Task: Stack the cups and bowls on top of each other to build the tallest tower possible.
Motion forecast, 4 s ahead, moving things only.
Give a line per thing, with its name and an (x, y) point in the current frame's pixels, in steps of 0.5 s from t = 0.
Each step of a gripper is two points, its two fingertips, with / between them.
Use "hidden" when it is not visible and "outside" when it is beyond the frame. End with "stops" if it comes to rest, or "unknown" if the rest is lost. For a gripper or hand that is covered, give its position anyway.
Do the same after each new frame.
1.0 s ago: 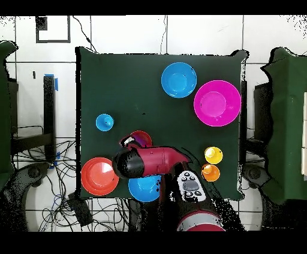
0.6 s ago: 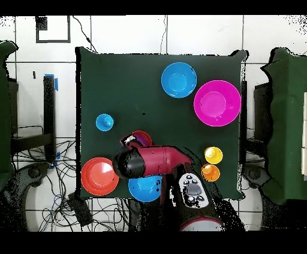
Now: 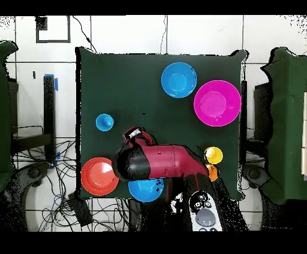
gripper: (140, 129)/(146, 138) (137, 129)/(143, 138) (135, 140)/(142, 147) (143, 150)/(150, 157) (148, 149)/(154, 157) (148, 151)/(154, 159) (146, 153)/(152, 160) (147, 151)/(153, 158) (160, 140)/(166, 148)

